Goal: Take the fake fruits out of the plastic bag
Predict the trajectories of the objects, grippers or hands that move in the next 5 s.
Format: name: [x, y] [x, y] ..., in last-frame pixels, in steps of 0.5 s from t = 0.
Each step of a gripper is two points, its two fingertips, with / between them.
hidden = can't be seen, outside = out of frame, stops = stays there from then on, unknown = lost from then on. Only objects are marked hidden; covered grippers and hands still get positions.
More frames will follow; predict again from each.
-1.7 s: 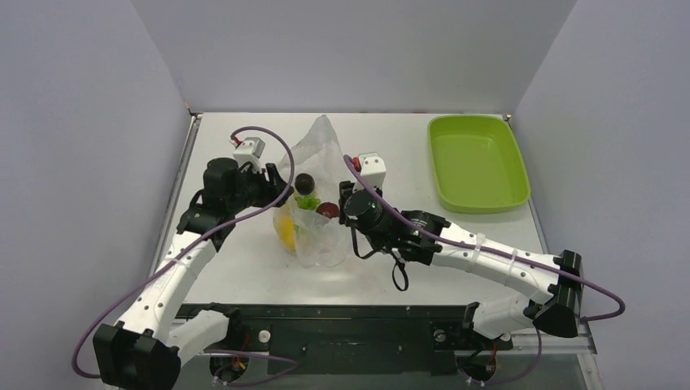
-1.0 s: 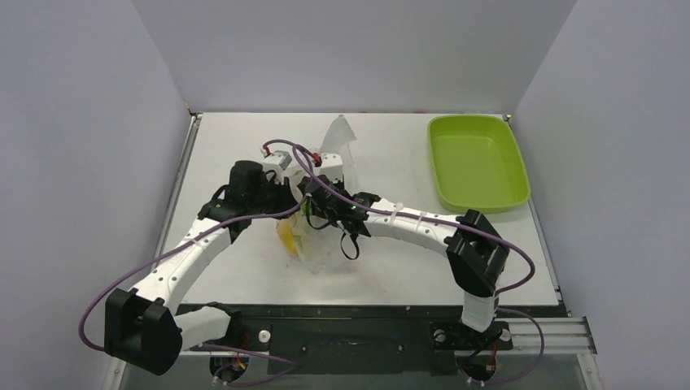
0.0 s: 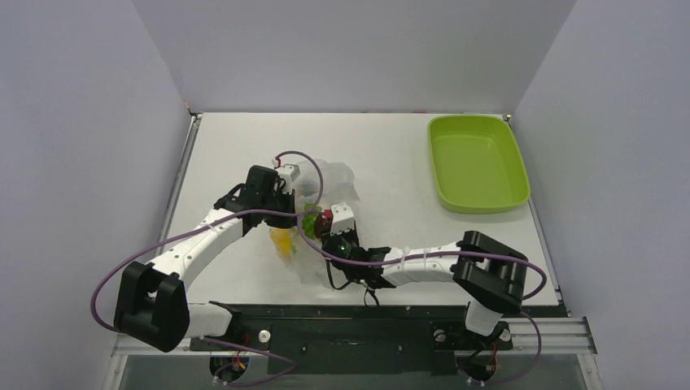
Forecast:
dark red apple: [326, 223] hidden hidden hidden hidden [361, 212] [433, 193] [454, 182] [456, 184] [452, 189] [450, 186]
robot's right gripper: [328, 239]/[340, 235] [320, 212]/[342, 208] [314, 218]/[336, 212] [315, 218]/[336, 212] [316, 207]/[338, 201] [346, 206]/[368, 201] [440, 175]/[461, 185] [465, 159]/[483, 170] [454, 179]/[473, 187] [447, 174]/[472, 183] [420, 176]/[446, 182]

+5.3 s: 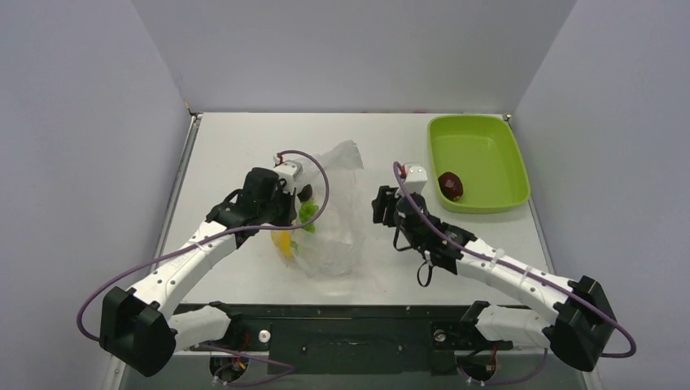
green grape bunch: [308, 215] [309, 212] [304, 216] [302, 219] [304, 217] [311, 211] [318, 205] [331, 198] [368, 178] [468, 163] [487, 178]
yellow mango: [282, 240] [291, 243] [290, 245] [291, 247] [292, 247] [296, 248] [301, 249] [300, 250] [296, 249] stops
robot's right gripper: [374, 202]/[392, 200] [321, 210]/[334, 206] [300, 203]/[316, 199] [291, 213]/[314, 208] [305, 204]/[309, 204] [324, 205]/[327, 204] [322, 200]/[324, 200] [330, 188]/[332, 187] [375, 162]/[377, 163] [478, 153]/[480, 155] [498, 173]/[499, 176]

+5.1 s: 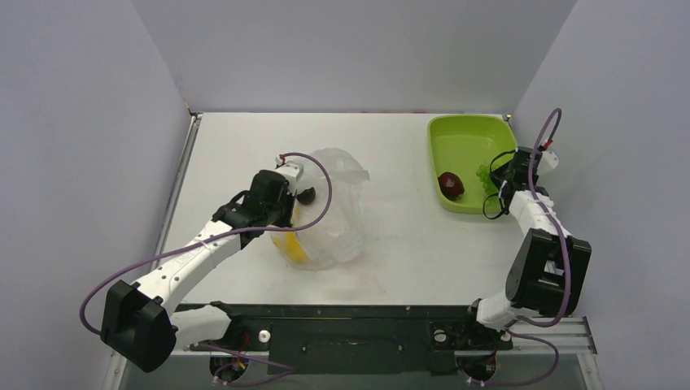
green grape bunch: [488, 180] [482, 184] hidden hidden [475, 191] stops
robot's left gripper: [290, 213]/[292, 213] [291, 213]/[292, 214] [291, 213]/[293, 214] [291, 212]/[293, 213] [293, 207]/[295, 208] [298, 208]/[300, 209] [298, 209]/[300, 210] [293, 206]/[304, 211] [280, 200]/[293, 204] [280, 200]/[298, 205] [253, 195]/[275, 193]
robot's right gripper: [495, 174]/[497, 177] [480, 177]/[488, 187] [455, 160]/[468, 169] [388, 179]/[403, 180] [328, 216]/[338, 212] [303, 211]/[314, 208] [294, 223]/[305, 221] [305, 228]/[316, 227] [293, 217]/[310, 216] [289, 206]/[306, 206] [300, 212]/[316, 211]

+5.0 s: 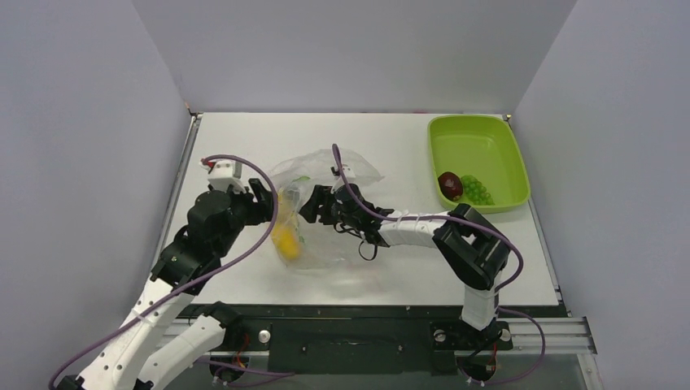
yellow mango: [287, 242] [288, 242] [282, 230] [280, 214] [290, 212] [301, 214] [302, 210] [305, 206] [309, 192] stops
robot's left gripper: [253, 194]/[275, 193] [258, 258]/[272, 250] [274, 260]/[284, 253] [279, 255]/[289, 249] [261, 248]/[273, 239] [255, 231]/[264, 223] [284, 232]/[293, 227] [275, 231]/[287, 223] [276, 199]/[292, 193] [288, 190]/[308, 193] [296, 201]/[301, 203]
robot's right gripper: [299, 212]/[316, 211] [293, 217]/[309, 213] [291, 239]/[305, 233] [290, 242]/[306, 235] [303, 227]/[320, 223] [297, 210]/[314, 207] [293, 218]/[310, 214] [299, 216]/[311, 213] [307, 209]/[320, 206] stops

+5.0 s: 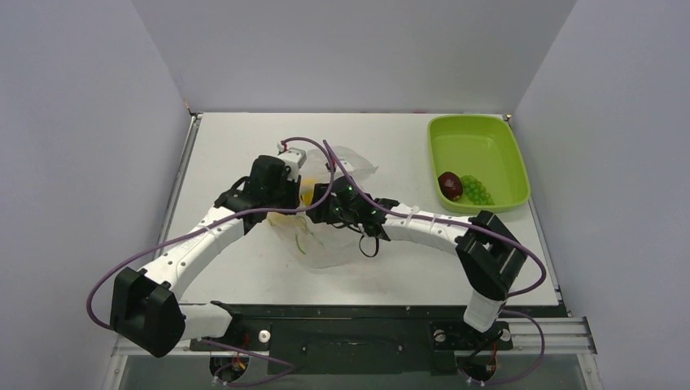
yellow mango: [310, 192] [333, 196] [383, 175] [425, 161] hidden hidden [505, 186] stops
yellow pear: [284, 212] [290, 209] [290, 210] [286, 210] [286, 210] [286, 210] [286, 210] [286, 210] [290, 214] [300, 222] [299, 226]
robot's left gripper: [295, 201]/[299, 202] [285, 200]/[287, 200] [276, 196]/[278, 196] [273, 195]/[274, 195] [273, 195]/[275, 195] [273, 195]/[275, 195] [274, 195]/[276, 196] [275, 196]/[277, 196] [283, 197]/[285, 197] [295, 200]/[297, 201] [298, 204]/[300, 205]
robot's right gripper: [309, 213]/[321, 211] [329, 214]/[342, 210] [366, 195]/[380, 192] [440, 176]/[453, 182] [467, 176]/[478, 185] [461, 175]/[478, 187] [391, 184]/[410, 185] [349, 231]/[361, 225] [330, 222]/[339, 217] [302, 214]/[312, 210] [298, 216]/[317, 209]

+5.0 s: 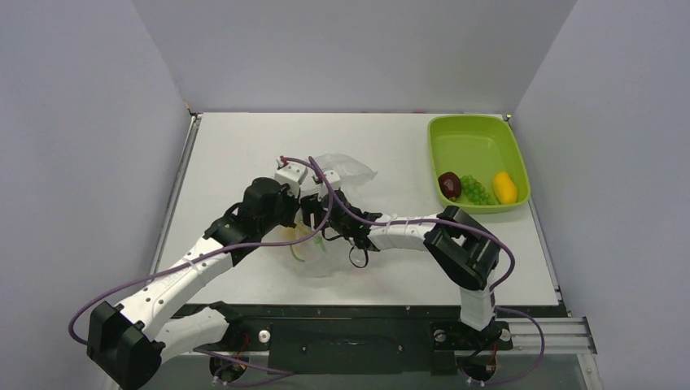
clear plastic bag: [326, 214] [318, 214] [310, 214] [307, 216] [321, 218] [337, 217] [339, 217] [340, 221] [328, 225] [341, 226] [340, 223]
yellow pear: [299, 226] [295, 226] [294, 226] [297, 226] [312, 224] [334, 210] [336, 192] [331, 199] [327, 217] [349, 185] [353, 177]
dark brown round fruit: hidden hidden hidden hidden hidden hidden [318, 206] [324, 211] [308, 221] [339, 222] [321, 226]
robot's left gripper: [298, 204]/[300, 205] [299, 206]/[300, 207] [286, 206]/[287, 207] [291, 212]/[293, 213] [308, 210]/[309, 211] [329, 199]/[330, 200] [297, 202]/[299, 203] [293, 199]/[294, 200] [288, 199]/[290, 200] [291, 196]/[293, 196] [286, 190]/[288, 191]
robot's right gripper: [298, 216]/[317, 209] [292, 216]/[311, 209] [276, 217]/[297, 208] [277, 226]/[294, 217] [294, 225]/[312, 219] [323, 212]/[343, 208] [325, 203]/[345, 199] [326, 214]/[343, 206] [317, 235]/[334, 225] [339, 197]/[355, 193] [342, 188]/[356, 187]

